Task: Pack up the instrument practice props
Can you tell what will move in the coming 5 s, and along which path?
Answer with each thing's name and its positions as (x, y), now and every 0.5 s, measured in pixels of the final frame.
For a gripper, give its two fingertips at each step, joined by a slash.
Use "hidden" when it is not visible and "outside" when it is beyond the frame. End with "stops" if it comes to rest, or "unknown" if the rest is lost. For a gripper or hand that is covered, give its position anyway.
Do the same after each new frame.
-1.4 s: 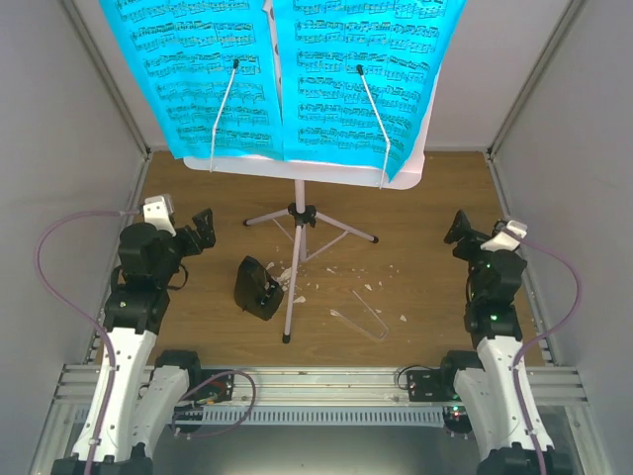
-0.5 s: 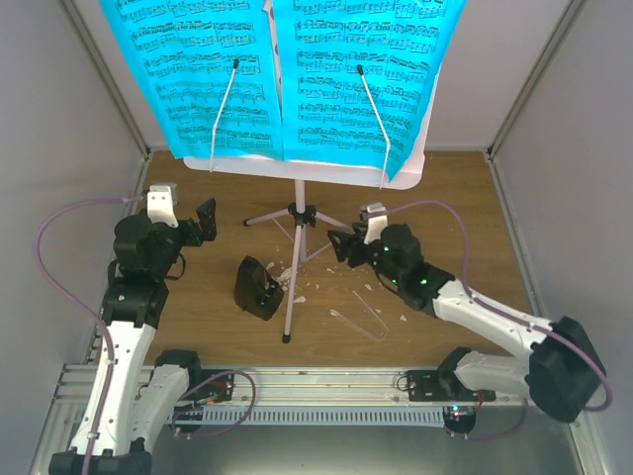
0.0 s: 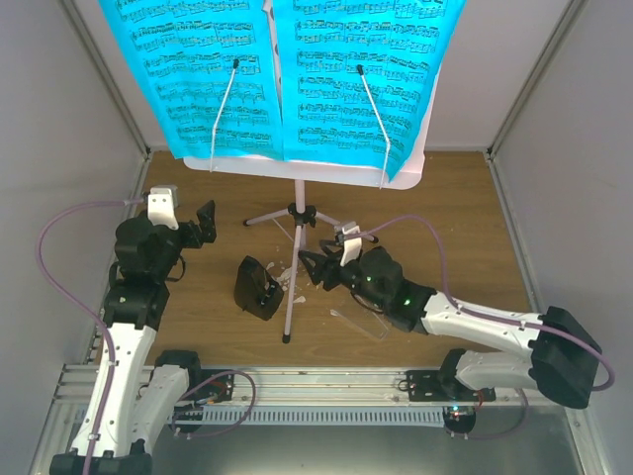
pink music stand with blue sheet music: (300, 143) (300, 142) (300, 141) (302, 139) (312, 126) (325, 110) (333, 102) (337, 99) (342, 95) stops
robot's right gripper: (300, 252)/(320, 243) (288, 252)/(301, 248) (285, 247)/(289, 246) (287, 243)/(292, 243) (297, 227)/(301, 227) (302, 212)/(306, 212) (315, 196)/(319, 196) (315, 194)/(327, 194) (315, 207)/(345, 197) (241, 263)/(263, 230) (231, 286)/(250, 256)

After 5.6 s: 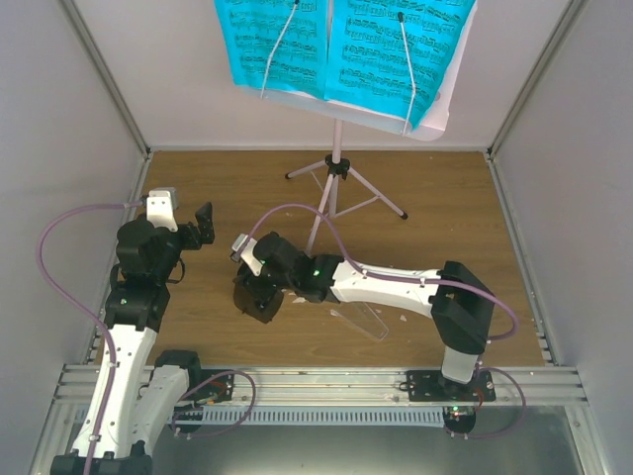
black metronome: (257, 292) (271, 315) (288, 310) (290, 310) (292, 310) (294, 311) (294, 311) (293, 311) (285, 320) (289, 321) (291, 322)
robot's left gripper: (169, 205)/(210, 204) (169, 205)/(210, 205) (170, 206)/(211, 205) (170, 206)/(211, 206) (194, 218)/(228, 213) (232, 278)/(253, 269) (248, 306)/(265, 299) (250, 320)/(267, 313) (257, 312)/(273, 307) (261, 309)/(278, 304) (256, 304)/(281, 299)
robot's right gripper: (235, 281)/(248, 263) (252, 292)/(270, 277) (275, 285)/(296, 276) (269, 282)/(304, 267) (312, 236)/(349, 225) (337, 253)/(368, 251) (326, 277)/(341, 274) (308, 305)/(320, 301) (304, 322)/(317, 317) (309, 308)/(327, 301) (297, 321)/(316, 291)

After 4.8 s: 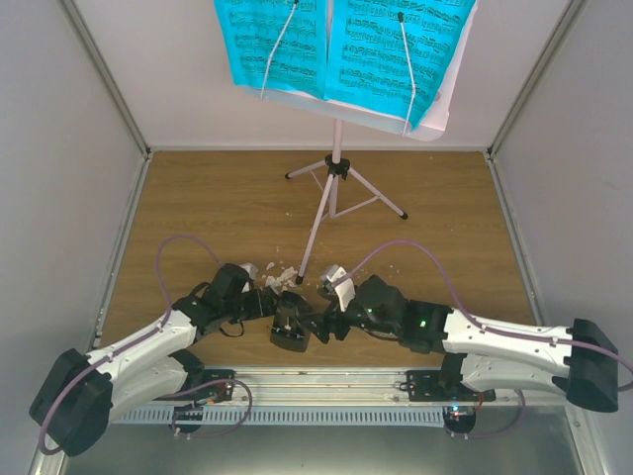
black metronome: (291, 322) (292, 322) (292, 322) (297, 319) (308, 308) (320, 295) (321, 292) stops
robot's left gripper: (256, 306)/(281, 300) (256, 304)/(281, 298) (257, 304)/(282, 298) (259, 303)/(283, 298) (263, 303)/(286, 299) (264, 301)/(287, 297) (268, 292)/(290, 291) (259, 265)/(286, 267) (241, 197)/(276, 205) (223, 189)/(263, 202) (214, 193)/(254, 204)
robot's right gripper: (298, 319)/(318, 293) (297, 313)/(311, 287) (290, 311)/(301, 286) (289, 306)/(295, 290) (308, 294)/(316, 279) (316, 281)/(325, 267) (313, 276)/(324, 260) (327, 273)/(350, 249) (326, 278)/(348, 248) (320, 285)/(338, 252) (319, 288)/(332, 258)

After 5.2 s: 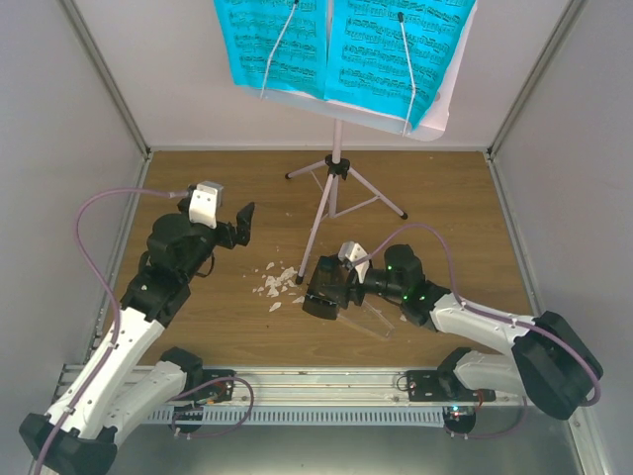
robot's left gripper: (212, 193)/(252, 204) (209, 193)/(250, 204) (208, 193)/(249, 203) (207, 193)/(248, 203) (207, 193)/(248, 203) (213, 194)/(253, 206) (281, 229)/(309, 255) (299, 273)/(321, 301) (305, 271)/(328, 297) (307, 272)/(325, 290) (306, 272)/(322, 288)
robot's right gripper: (318, 287)/(330, 259) (320, 282)/(329, 262) (320, 280)/(328, 263) (319, 280)/(328, 263) (318, 281)/(330, 260) (319, 282)/(336, 252) (362, 243)/(396, 230) (396, 238)/(429, 244) (402, 243)/(433, 252) stops

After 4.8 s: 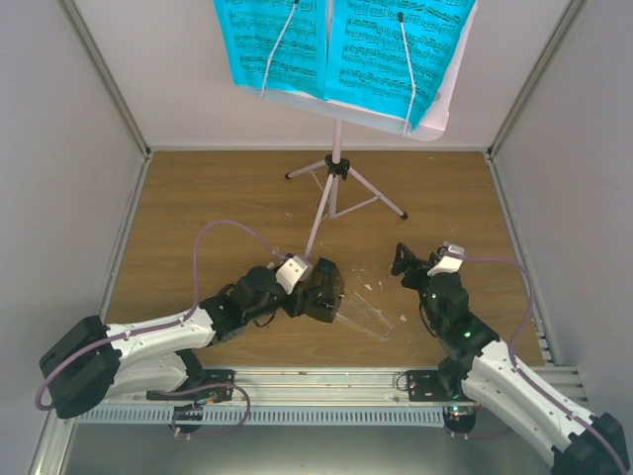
black metronome: (322, 291) (322, 291) (322, 291) (322, 291) (322, 290) (321, 287) (322, 282) (322, 277) stops
robot's left gripper: (306, 272)/(322, 287) (301, 266)/(326, 290) (305, 248)/(333, 273) (308, 252)/(337, 274) (317, 252)/(340, 268) (319, 250)/(338, 261) (321, 244)/(340, 255) (320, 238)/(343, 253) (300, 225)/(334, 247) (273, 219)/(307, 232) (276, 223)/(309, 235)
robot's right gripper: (400, 244)/(432, 254) (400, 244)/(432, 254) (395, 247)/(427, 255) (391, 249)/(424, 257) (390, 249)/(422, 257) (389, 250)/(422, 258) (389, 249)/(422, 258) (390, 249)/(423, 258) (369, 259)/(399, 262) (356, 293)/(379, 294) (357, 308)/(379, 306)

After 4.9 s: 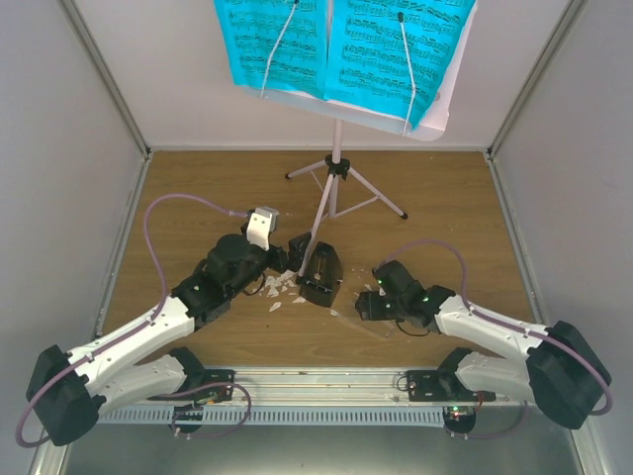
clear plastic metronome cover: (365, 317) (364, 317) (361, 319) (357, 318) (354, 317) (346, 335) (342, 354) stops
robot's left gripper: (276, 222)/(310, 235) (276, 224)/(309, 236) (275, 224)/(309, 236) (272, 225)/(305, 238) (278, 231)/(308, 249) (326, 280)/(335, 303) (326, 331)/(328, 348) (320, 345)/(322, 360) (320, 353)/(321, 363) stops
robot's right gripper: (357, 306)/(379, 305) (360, 311)/(374, 309) (364, 313)/(370, 312) (367, 314)/(369, 314) (368, 308)/(369, 308) (353, 335)/(354, 334) (343, 344)/(343, 344) (342, 350)/(343, 349) stops

